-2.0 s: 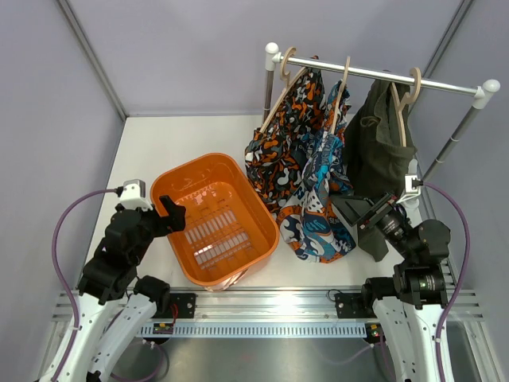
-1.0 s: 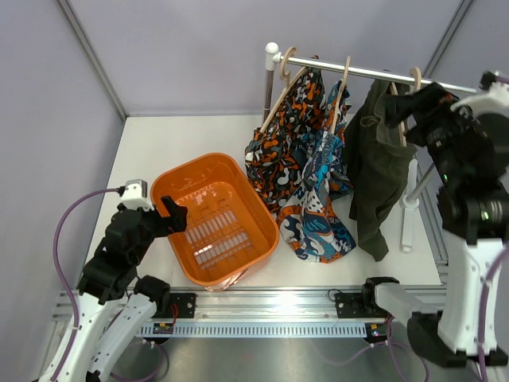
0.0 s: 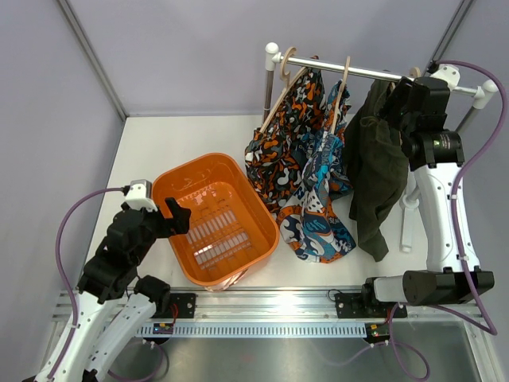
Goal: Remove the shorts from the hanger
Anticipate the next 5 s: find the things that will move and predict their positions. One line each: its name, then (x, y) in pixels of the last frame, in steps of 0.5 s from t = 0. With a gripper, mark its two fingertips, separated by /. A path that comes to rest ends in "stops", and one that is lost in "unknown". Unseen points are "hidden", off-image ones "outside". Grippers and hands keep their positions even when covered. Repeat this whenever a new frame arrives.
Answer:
olive green shorts: (379, 159) (372, 158) (373, 164) (383, 184) (356, 211) (333, 230) (319, 236) (305, 242) (298, 243) stops
blue and orange patterned shorts: (320, 189) (319, 189) (318, 190) (316, 190) (310, 181) (309, 168) (317, 155) (318, 147) stops
beige hanger: (402, 111) (401, 109) (409, 114) (422, 141) (387, 182) (359, 203) (331, 196) (297, 188) (290, 188) (288, 190) (287, 191)
beige hanger: (340, 102) (340, 102) (339, 102) (336, 104) (322, 109) (316, 111) (319, 111) stops
robot's left gripper: (161, 212)/(189, 210) (162, 212)/(191, 210) (163, 212)/(192, 211) (163, 212)/(192, 211) (167, 211)/(195, 212) (179, 181)/(204, 192) (210, 163)/(233, 177) (238, 171)/(265, 187) (240, 174)/(268, 186) (243, 177)/(262, 184) (248, 178)/(263, 183)
robot's right gripper: (387, 106)/(407, 116) (398, 109)/(398, 109) (405, 114)/(405, 115) (418, 140)/(419, 140) (384, 175)/(384, 174) (350, 200)/(350, 200) (330, 183)/(330, 183) (298, 186)/(299, 186) (289, 187)/(289, 187) (285, 189)/(285, 189) (282, 192)/(283, 192)

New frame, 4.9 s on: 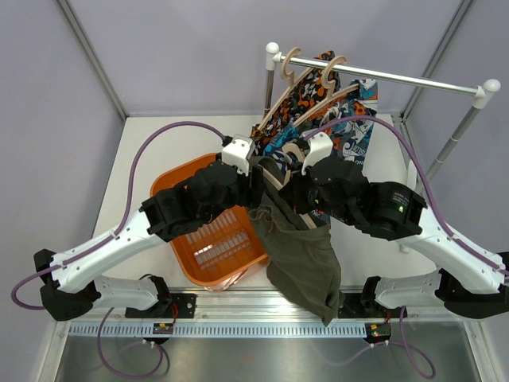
olive green shorts: (296, 244) (297, 247) (294, 240) (303, 243) (311, 246) (315, 259) (321, 277) (303, 294) (258, 245) (185, 168) (177, 176)
blue and orange patterned shorts: (321, 148) (321, 148) (321, 146) (322, 146) (323, 146) (320, 154) (317, 167) (317, 173) (317, 176) stops
beige hanger: (287, 190) (286, 195) (282, 196) (291, 198) (296, 200) (304, 185) (310, 187) (337, 166) (358, 161) (353, 187) (353, 195)
robot's left gripper: (245, 177)/(265, 184) (255, 181)/(255, 181) (238, 167)/(238, 167) (237, 165)/(237, 165) (245, 176)/(245, 176) (275, 217)/(275, 218) (308, 288)/(308, 288) (309, 295)/(309, 296) (258, 194)/(258, 195) (139, 81)/(139, 81) (184, 111)/(184, 111)
robot's right gripper: (282, 191)/(283, 191) (279, 197)/(280, 196) (283, 203)/(284, 203) (294, 205)/(294, 205) (306, 202)/(306, 202) (309, 185)/(309, 184) (309, 173)/(309, 173) (330, 142)/(331, 142) (384, 131)/(384, 131) (353, 167)/(354, 167) (360, 172)/(361, 172)

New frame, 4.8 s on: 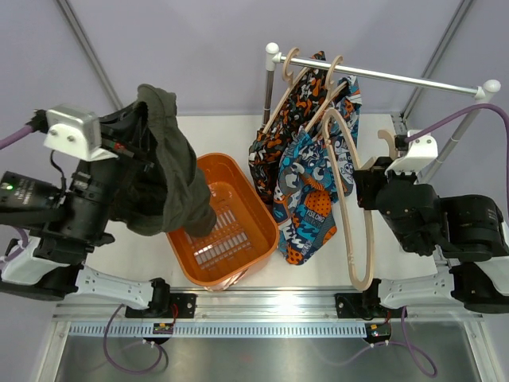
olive green shorts: (165, 169) (203, 192) (225, 221) (224, 227) (223, 227) (222, 228) (218, 229) stops
beige hanger: (353, 195) (354, 196) (357, 196) (367, 178) (376, 158) (381, 135) (382, 127) (386, 134) (396, 130) (402, 132) (404, 138)
robot's left gripper: (151, 100)/(152, 100) (224, 146)/(224, 146) (193, 187)/(194, 187) (195, 199)/(221, 194) (191, 194)/(219, 189) (189, 191)/(217, 187) (184, 192)/(212, 189) (183, 198)/(211, 195) (183, 198)/(211, 196) (183, 199)/(211, 196) (179, 201)/(207, 201)
robot's right gripper: (357, 171)/(358, 171) (359, 173)/(360, 173) (362, 174)/(362, 174) (379, 168)/(380, 168) (385, 135)/(385, 135) (390, 111)/(391, 111) (392, 111)/(392, 111) (396, 118)/(397, 118) (396, 131)/(407, 135) (409, 137)/(426, 144) (386, 127)/(405, 133)

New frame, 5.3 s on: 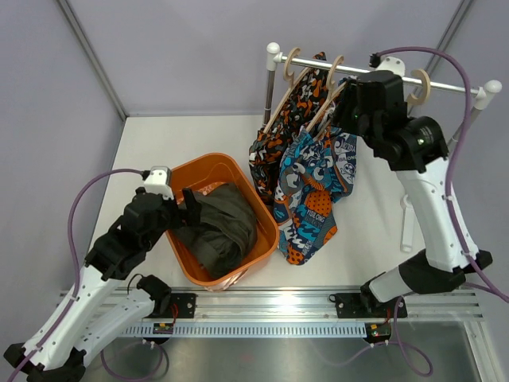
blue and orange patterned shorts: (316, 180) (316, 180) (316, 180) (319, 180) (322, 181) (334, 217) (334, 249) (334, 262) (333, 261) (331, 260) (330, 257)
beige hanger: (404, 137) (401, 134) (398, 129) (395, 130) (400, 127) (400, 129) (403, 130) (404, 131) (402, 131) (400, 129) (397, 127)
beige hanger: (324, 112) (325, 112) (326, 112) (331, 111) (349, 118) (353, 145) (337, 182) (330, 197) (334, 195) stops
robot's left gripper: (171, 203)/(200, 204) (168, 207)/(198, 208) (168, 207)/(198, 208) (169, 207)/(198, 208) (169, 208)/(199, 209) (182, 201)/(211, 206) (251, 175)/(280, 186) (282, 174)/(311, 182) (294, 182)/(323, 190) (302, 187)/(320, 192) (305, 180)/(305, 180)
robot's right gripper: (336, 112)/(354, 117) (317, 100)/(337, 106) (321, 94)/(334, 98) (333, 95)/(333, 95) (353, 94)/(353, 94) (346, 138)/(346, 138) (325, 179)/(325, 179) (324, 189)/(324, 189) (328, 185)/(328, 185) stops

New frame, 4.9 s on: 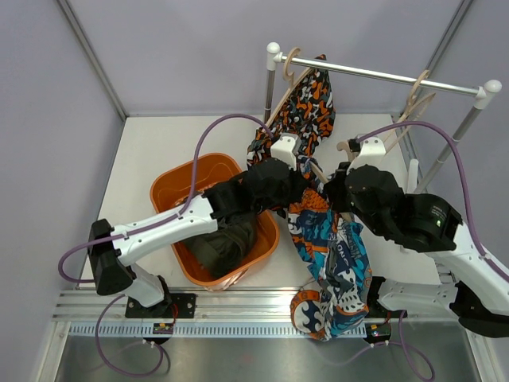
blue and orange patterned shorts: (329, 257) (335, 259) (343, 264) (347, 267) (348, 276) (345, 300) (295, 272) (203, 180) (171, 184) (211, 212) (207, 216)
beige hanger: (332, 192) (338, 193) (347, 198) (352, 199) (349, 195) (347, 197) (348, 197) (359, 198) (361, 201) (370, 205) (371, 210)
robot's left gripper: (306, 181)/(306, 181) (302, 163)/(302, 163) (305, 169)/(306, 169) (308, 176)/(308, 176) (318, 203)/(318, 203) (348, 298)/(348, 298) (312, 223)/(312, 223) (109, 51)/(110, 51) (174, 93)/(175, 93) (245, 119)/(245, 120) (191, 160)/(192, 160)
robot's right gripper: (328, 185)/(328, 185) (337, 190)/(337, 190) (348, 195)/(348, 195) (356, 194)/(356, 194) (351, 186)/(351, 186) (346, 173)/(346, 173) (348, 162)/(348, 162) (362, 163)/(362, 163) (362, 166)/(362, 166) (373, 171)/(373, 171) (372, 175)/(372, 175)

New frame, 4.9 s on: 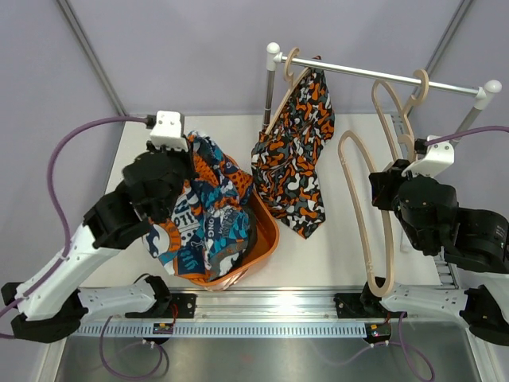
olive green shorts: (216, 229) (222, 230) (227, 228) stops
blue and orange patterned shorts: (204, 212) (213, 224) stops
beige hanger: (403, 130) (404, 130) (408, 129) (409, 128) (411, 127) (413, 124) (414, 123) (411, 124) (409, 123) (409, 121) (407, 118)
beige hanger: (372, 208) (367, 213) (364, 204) (363, 160) (368, 131) (371, 124) (373, 128) (375, 123) (375, 120) stops
white and silver clothes rack: (382, 127) (383, 127) (386, 125) (386, 125) (386, 124) (388, 119) stops
robot's left gripper: (192, 143)/(193, 143) (214, 212)/(214, 212) (203, 196)/(225, 192) (180, 168)/(210, 166) (166, 178)/(197, 179) (168, 189)/(199, 190) (169, 193)/(200, 195) (169, 194)/(199, 196) (169, 195)/(200, 197) (165, 200)/(195, 202) (161, 206)/(191, 208)
robot's right gripper: (373, 174)/(373, 174) (366, 180)/(366, 180) (361, 173)/(361, 173) (366, 131)/(366, 131) (370, 100)/(370, 100) (380, 96)/(380, 96) (376, 103)/(379, 104) (391, 112)/(410, 120) (334, 110)/(353, 113) (289, 92)/(310, 95) (283, 90)/(304, 93)

